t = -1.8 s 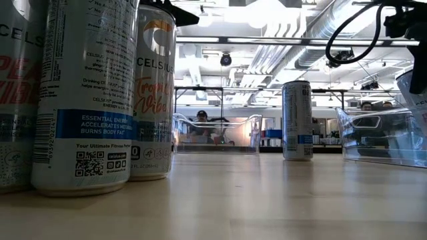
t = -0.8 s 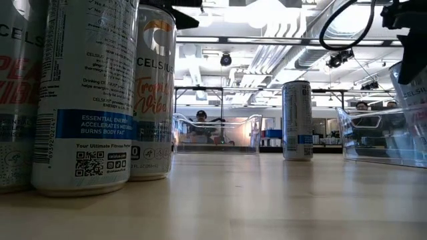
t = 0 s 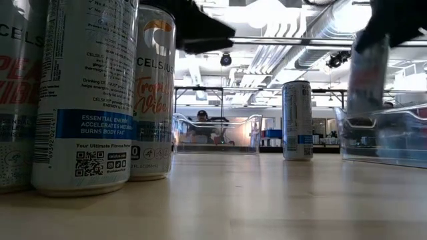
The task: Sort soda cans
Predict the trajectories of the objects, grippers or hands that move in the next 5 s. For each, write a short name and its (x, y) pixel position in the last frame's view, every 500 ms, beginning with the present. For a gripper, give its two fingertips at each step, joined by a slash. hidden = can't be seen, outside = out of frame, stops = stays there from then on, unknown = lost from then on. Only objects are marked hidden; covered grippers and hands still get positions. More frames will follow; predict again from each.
white Peach Vibe can with red band: (367, 77) (332, 23) (295, 4) (264, 0) (248, 3) (239, 8) (238, 16) (239, 27) (240, 41) stops
robot's left gripper: (234, 34)/(237, 24) (247, 20)/(246, 6) (247, 12)/outside outside (248, 0)/outside (248, 7)/outside (246, 14)/(246, 5) (243, 29)/(244, 25) (238, 46)/(240, 45) stops
robot's right gripper: (356, 48)/(369, 54) outside/(336, 1) outside outside outside outside outside outside/(248, 1) outside/(258, 1) outside/(260, 4) outside/(259, 10)

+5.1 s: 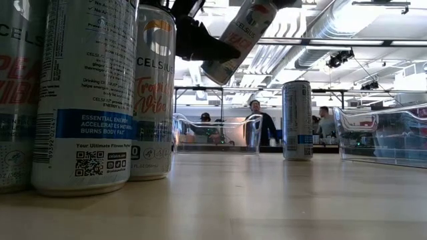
white Peach Vibe can with red band: (240, 41) (239, 41) (324, 30) (360, 55) (396, 80) (424, 100) (422, 103) (421, 104) (420, 108) (412, 114) (402, 117)
robot's left gripper: (239, 46)/(240, 45) (239, 46)/(240, 43) (232, 42)/(236, 36) (228, 40)/(232, 33) (230, 37)/(232, 28) (230, 37)/(232, 28) (229, 33)/(232, 23) (228, 32)/(231, 21) stops
robot's right gripper: outside/(257, 16) (256, 6)/(255, 17) outside/(329, 7) outside/(367, 8) (417, 48)/(414, 57) outside outside/(421, 76) outside/(420, 76) outside/(426, 76) outside/(412, 76) (409, 76)/(399, 76)

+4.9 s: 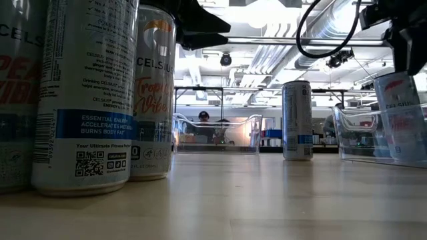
white Peach Vibe can with red band: (402, 117) (404, 117) (403, 117) (403, 118) (403, 118) (401, 118) (401, 118) (402, 118) (403, 117) (406, 107) (426, 104)
robot's right gripper: (411, 75)/(400, 76) (407, 76)/(401, 76) (395, 78)/(394, 77) (390, 79)/(394, 77) (392, 79)/(398, 78) (397, 82)/(395, 81) (404, 85)/(396, 83) (389, 81)/(389, 79) (411, 102)/(408, 97) (416, 86)/(416, 86) outside

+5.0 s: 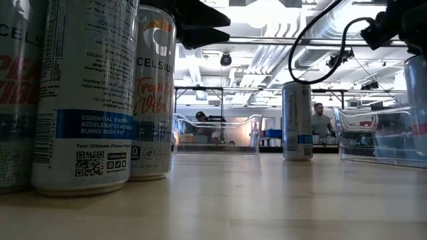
robot's left gripper: (230, 29)/(232, 14) (230, 29)/(232, 14) (230, 29)/(232, 14) (229, 25)/(231, 9) (228, 23)/(230, 6) (228, 25)/(230, 9) (224, 22)/(227, 9) outside outside outside (32, 17)/outside

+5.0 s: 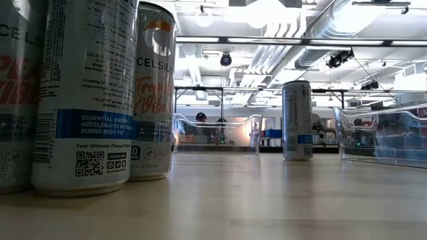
white Peach Vibe can with red band: (9, 87) (15, 88) hidden hidden hidden (260, 85) (258, 94) (255, 103) stops
white and orange Tropical Vibe can: (144, 91) (149, 91) (150, 92) (153, 92) (155, 93) (157, 94) stops
robot's left gripper: (32, 17)/outside (56, 30)/outside outside outside (254, 18)/(246, 0) (274, 57)/(269, 36) (272, 52)/(266, 29) outside outside outside outside
robot's right gripper: outside outside outside outside outside outside outside outside outside/(232, 21) (246, 41)/(237, 60) (247, 56)/(245, 67)

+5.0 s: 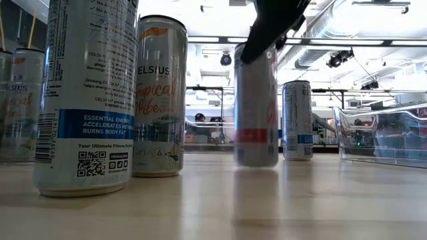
white Peach Vibe can with red band: (256, 103) (338, 42) (385, 42) (408, 81) (426, 112) stops
white can with blue band: (298, 121) (298, 121) (298, 121) (298, 121) (298, 121) (298, 121) (298, 121) (298, 121) (296, 119) (279, 105) (238, 72)
robot's left gripper: outside outside outside outside outside outside (196, 33)/(200, 15) (199, 52)/(202, 42) (194, 47)/(200, 37) (197, 59)/(203, 55) (206, 69)/(217, 67)
robot's right gripper: (247, 56)/(245, 67) outside (377, 34)/(384, 41) (405, 73)/(412, 76) (378, 29)/(388, 43) outside/(272, 3) (282, 31)/(292, 43) (294, 74)/(294, 77) (289, 93)/(291, 97) (272, 69)/(274, 77) (231, 38)/(238, 43)

